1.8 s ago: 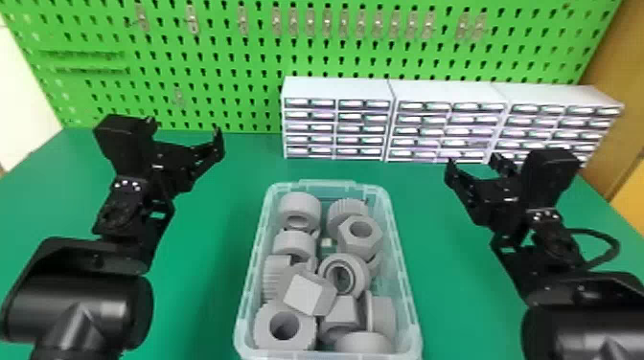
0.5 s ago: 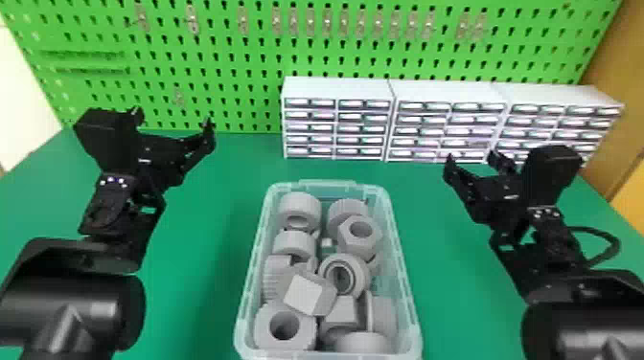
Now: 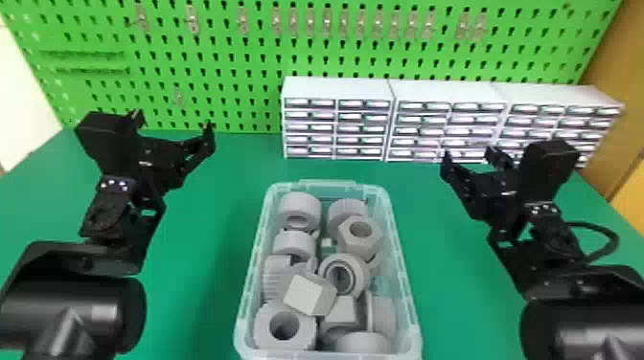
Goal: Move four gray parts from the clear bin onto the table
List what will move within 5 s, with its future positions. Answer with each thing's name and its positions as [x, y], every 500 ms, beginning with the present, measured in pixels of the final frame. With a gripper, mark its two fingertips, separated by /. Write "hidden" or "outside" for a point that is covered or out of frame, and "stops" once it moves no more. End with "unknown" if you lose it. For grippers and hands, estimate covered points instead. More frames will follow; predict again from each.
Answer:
robot's left gripper: [149, 111]/[211, 121] [149, 111]/[211, 121] [149, 112]/[211, 122] [151, 116]/[213, 127] [153, 118]/[215, 128] [156, 118]/[217, 128] stops
robot's right gripper: [449, 149]/[487, 145] [432, 144]/[469, 139] [393, 162]/[428, 155] [395, 188]/[432, 185] [404, 219]/[440, 218] [405, 228]/[441, 226] [400, 229]/[436, 227] [398, 230]/[434, 227] [395, 231]/[431, 228] [369, 221]/[404, 215] [355, 221]/[388, 213]

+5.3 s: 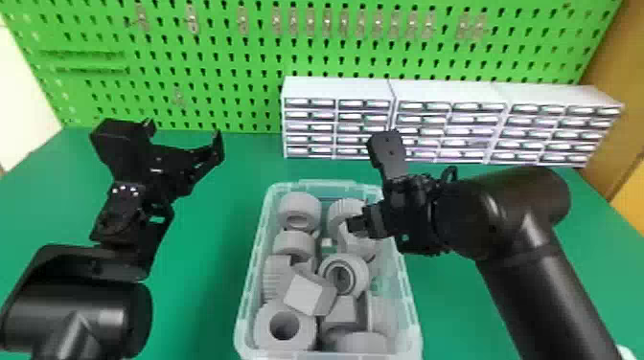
gray hex nut: [360, 237] [360, 237] [360, 237] [360, 237] [360, 237] [360, 237] [360, 235] [355, 224] [347, 205] [336, 219] [363, 192]
gray toothed gear: [348, 219] [348, 219] [348, 219] [348, 219] [348, 219] [348, 219] [348, 218] [345, 208] [342, 193] [338, 210] [339, 211]
robot's right gripper: [353, 220]/[385, 212] [342, 225]/[372, 216] [337, 231]/[366, 222] [335, 235]/[363, 226] [330, 238]/[356, 228] [331, 241]/[355, 231] [338, 237]/[348, 233] [332, 225]/[342, 220] [322, 194]/[332, 190] [312, 228]/[321, 224] [338, 189]/[348, 184]

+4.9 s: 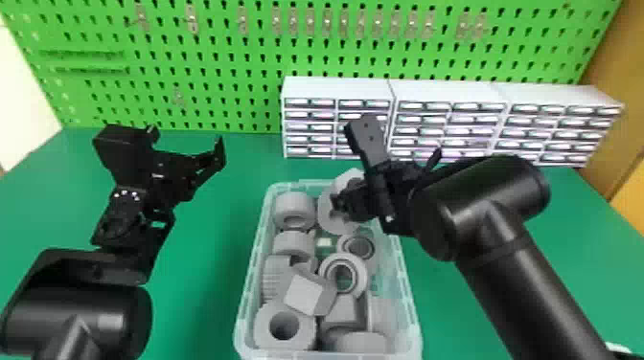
gray hex nut: [353, 194] [404, 183] [454, 204] [463, 253] [468, 281] [470, 290] stops
robot's left gripper: [164, 127]/[223, 137] [164, 128]/[223, 139] [168, 128]/[226, 138] [174, 130]/[231, 140] [176, 131]/[234, 142] [178, 131]/[235, 142] [178, 131]/[235, 142] [177, 132]/[235, 143] [177, 131]/[234, 142] [181, 132]/[237, 143] [184, 133]/[240, 144]
robot's right gripper: [333, 195]/[343, 191] [379, 182]/[390, 178] [432, 200]/[444, 199] [443, 246]/[455, 245] [447, 275]/[458, 275] [446, 280]/[464, 280] [441, 278]/[470, 277] [443, 255]/[474, 253] [430, 228]/[462, 222] [398, 215]/[429, 206] [367, 221]/[396, 210]

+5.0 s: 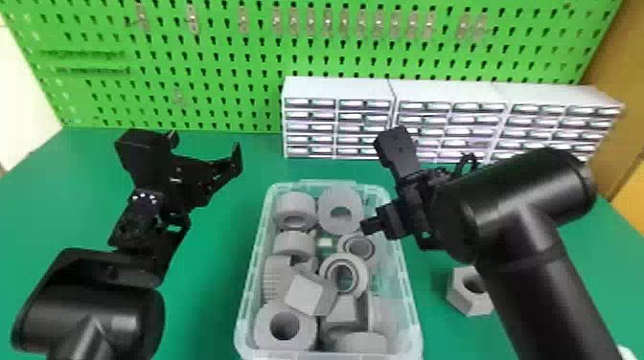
robot's right gripper: [367, 221]/[396, 210] [366, 232]/[395, 220] [367, 234]/[396, 222] [369, 235]/[397, 223] [367, 225]/[395, 211] [356, 223]/[382, 206] [358, 223]/[381, 204] [347, 218]/[368, 199] [343, 214]/[363, 194] [344, 207]/[363, 187] [342, 209]/[361, 189]

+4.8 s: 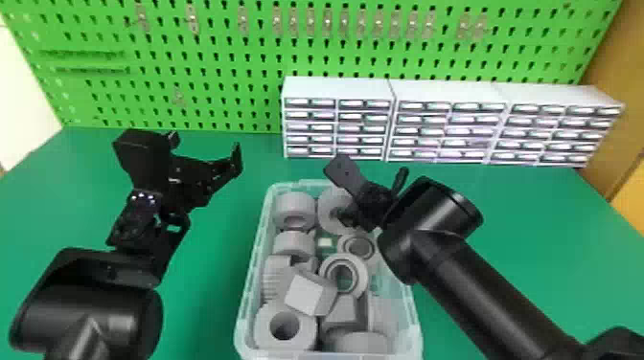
gray toothed gear: [340, 210] [340, 210] [340, 211] [339, 214] [338, 209] [335, 198] [344, 185] [394, 179] [444, 194] [486, 220] [528, 246]
robot's left gripper: [185, 133]/[241, 145] [186, 134]/[242, 146] [186, 137]/[241, 149] [182, 141]/[238, 151] [182, 142]/[237, 152] [183, 144]/[239, 154] [189, 147]/[244, 157] [189, 147]/[244, 157] [191, 146]/[245, 156] [194, 146]/[248, 156] [199, 146]/[253, 157]
robot's right gripper: [342, 208]/[361, 188] [343, 212]/[362, 192] [345, 216]/[363, 195] [350, 212]/[359, 202] [349, 207]/[356, 199] [348, 192]/[355, 184] [354, 185]/[362, 177] [405, 172]/[416, 164] [475, 193]/[488, 189] [538, 228]/[553, 229] [543, 253]/[559, 256]

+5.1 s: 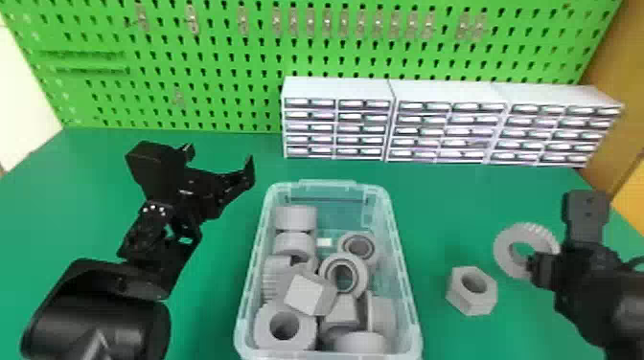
gray toothed gear: [526, 251] [533, 273] [536, 277] [524, 274] [508, 265] [504, 258] [515, 265] [529, 280] [547, 300] [553, 328] [538, 327]
robot's left gripper: [200, 146]/[254, 157] [204, 148]/[258, 159] [206, 147]/[259, 159] [208, 148]/[261, 160] [210, 149]/[263, 162] [216, 152]/[267, 166] stops
robot's right gripper: [541, 258]/[556, 261] [547, 281]/[562, 285] [550, 286]/[565, 290] [536, 286]/[550, 291] [518, 276]/[530, 283] [512, 270]/[524, 278] [525, 276]/[537, 285] [530, 282]/[544, 291] [530, 281]/[563, 300] [513, 277]/[549, 296] [518, 253]/[558, 267]

